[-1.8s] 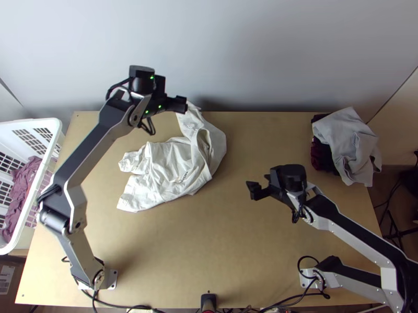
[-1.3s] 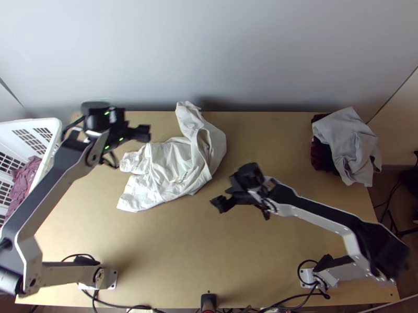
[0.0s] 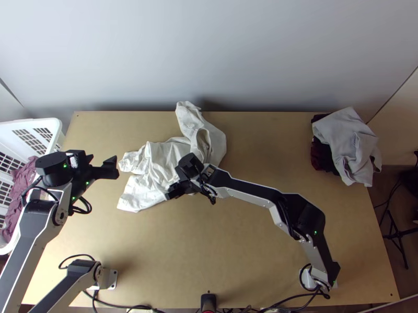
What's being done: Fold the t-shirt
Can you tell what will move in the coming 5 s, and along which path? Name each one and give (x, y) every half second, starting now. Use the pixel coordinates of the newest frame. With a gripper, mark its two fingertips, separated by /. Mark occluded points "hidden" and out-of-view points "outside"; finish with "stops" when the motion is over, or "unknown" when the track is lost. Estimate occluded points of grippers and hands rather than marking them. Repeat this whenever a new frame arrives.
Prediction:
white printed t-shirt: (176, 163) (183, 159) (204, 161) (212, 160) (220, 159) (229, 158) stops
robot's left gripper: (93, 156)/(118, 157) (97, 155)/(121, 157) (106, 151)/(130, 155) (109, 150)/(133, 155) (118, 154)/(141, 160) (121, 155)/(144, 162) (120, 157)/(143, 163) (119, 154)/(142, 160) (125, 159)/(146, 166) (169, 189)/(186, 204) (182, 194)/(198, 203)
robot's right gripper: (166, 191)/(172, 188) (200, 172)/(201, 172) (254, 168)/(255, 168) (282, 151)/(283, 150) (271, 150)/(291, 144) (274, 185)/(291, 174) (269, 203)/(283, 188) (274, 200)/(287, 185) (276, 185)/(277, 183) (270, 176)/(270, 176) (270, 171)/(270, 171)

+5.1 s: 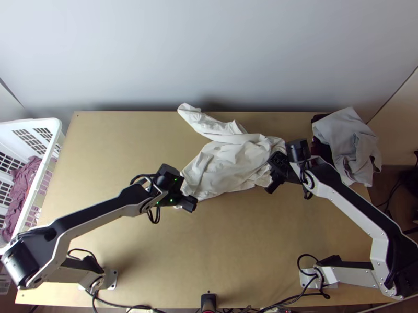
white printed t-shirt: (229, 158) (228, 158) (227, 155) (233, 149) (224, 147) (227, 149) (229, 151) stops
robot's left gripper: (181, 194)/(198, 203) (195, 198)/(195, 198) (180, 184)/(180, 184) (170, 195)/(170, 195) (133, 169)/(133, 169) (121, 178)/(124, 162) (141, 182)/(150, 170) (161, 167)/(173, 158) (170, 163)/(182, 155) (178, 161)/(187, 155) (181, 159)/(181, 159)
robot's right gripper: (270, 170)/(270, 170) (272, 165)/(272, 165) (282, 129)/(282, 129) (299, 80)/(299, 80) (307, 69)/(307, 69) (298, 80)/(298, 80) (292, 86)/(293, 86) (291, 88)/(291, 88) (291, 90)/(291, 90) (291, 93)/(291, 93) (297, 92)/(297, 92)

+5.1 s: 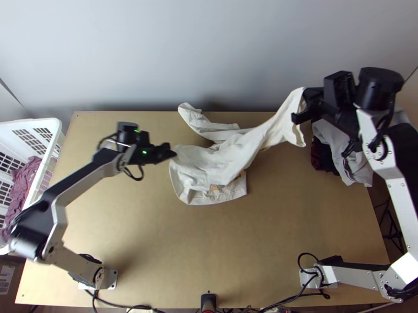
white printed t-shirt: (229, 152) (229, 129) (229, 141) (225, 200) (218, 206) (213, 197) (208, 178) (205, 158) (208, 141) (209, 151) (211, 162)
robot's left gripper: (174, 154)/(174, 154) (124, 127)/(124, 127) (79, 132)/(79, 132) (26, 152)/(26, 152) outside (17, 152)/(17, 152) (55, 122)/(55, 122) (94, 96)/(94, 96) (114, 84)/(114, 84) (125, 106)/(125, 106) (130, 130)/(130, 130)
robot's right gripper: (302, 88)/(302, 88) (339, 66)/(340, 66) (409, 66)/(410, 66) outside outside outside (325, 94)/(326, 94) (307, 65)/(308, 65) (294, 56)/(295, 56) (288, 85)/(289, 85) (279, 126)/(279, 126)

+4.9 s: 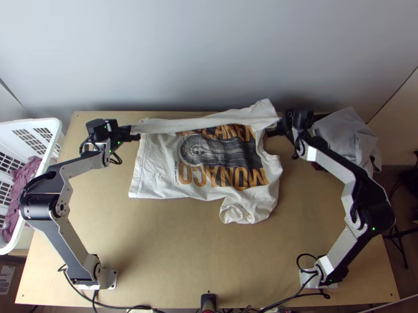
robot's left gripper: (130, 126)/(130, 126) (130, 140)/(130, 140) (123, 147)/(136, 148) (116, 162)/(134, 163) (124, 182)/(141, 184) (127, 183)/(145, 185) (129, 182)/(146, 185) (129, 183)/(147, 187) (128, 189)/(146, 192) (142, 200)/(148, 202) (138, 186)/(138, 186)
robot's right gripper: (281, 119)/(281, 119) (274, 149)/(274, 149) (266, 159)/(274, 156) (260, 175)/(282, 164) (252, 227)/(269, 210) (235, 239)/(248, 220) (235, 228)/(249, 211) (241, 213)/(242, 212) (240, 210)/(240, 210) (240, 208)/(241, 208) (251, 185)/(251, 185)

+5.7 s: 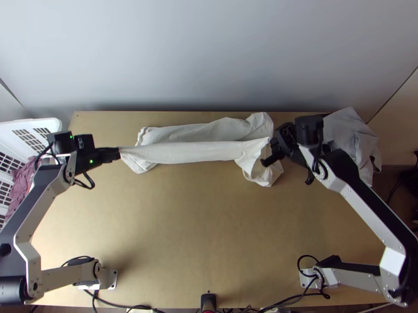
white printed t-shirt: (210, 146) (210, 142) (210, 140) (210, 142) (210, 142) (210, 142) (210, 142) (210, 142) (210, 142) (210, 142) (201, 142)
robot's left gripper: (117, 149)/(117, 149) (122, 129)/(122, 129) (126, 131)/(126, 131) (120, 143)/(134, 142) (121, 147)/(137, 147) (136, 154)/(152, 154) (140, 153)/(156, 153) (129, 147)/(145, 147) (133, 148)/(147, 146) (146, 147)/(150, 145) (137, 139)/(138, 138)
robot's right gripper: (269, 139)/(270, 139) (271, 116)/(271, 116) (269, 111)/(270, 111) (267, 118)/(284, 108) (281, 138)/(303, 127) (268, 173)/(286, 160) (259, 176)/(275, 164) (256, 173)/(272, 162) (254, 168)/(271, 157) (254, 165)/(271, 154) (258, 160)/(275, 150)

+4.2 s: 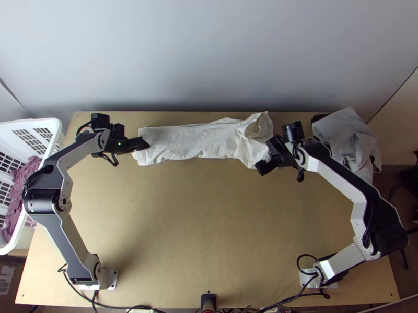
white printed t-shirt: (210, 142) (210, 142) (195, 143) (193, 144) (191, 146) (190, 147) (197, 146) (204, 144) (210, 143) (216, 143) (220, 144)
robot's left gripper: (136, 149)/(150, 146) (148, 144)/(148, 144) (128, 140)/(128, 140) (110, 152)/(111, 152) (118, 145)/(119, 144) (142, 139)/(142, 139) (165, 128)/(165, 128) (193, 125)/(194, 125) (212, 123)/(213, 123) (233, 128)/(234, 128) (248, 135)/(249, 135)
robot's right gripper: (254, 167)/(271, 156) (254, 164)/(271, 154) (259, 157)/(276, 147) (260, 156)/(278, 147) (262, 157)/(281, 148) (263, 157)/(282, 148) (260, 159)/(279, 151) (260, 165)/(278, 156) (257, 172)/(275, 164) (255, 180)/(273, 172) (251, 183)/(269, 175)

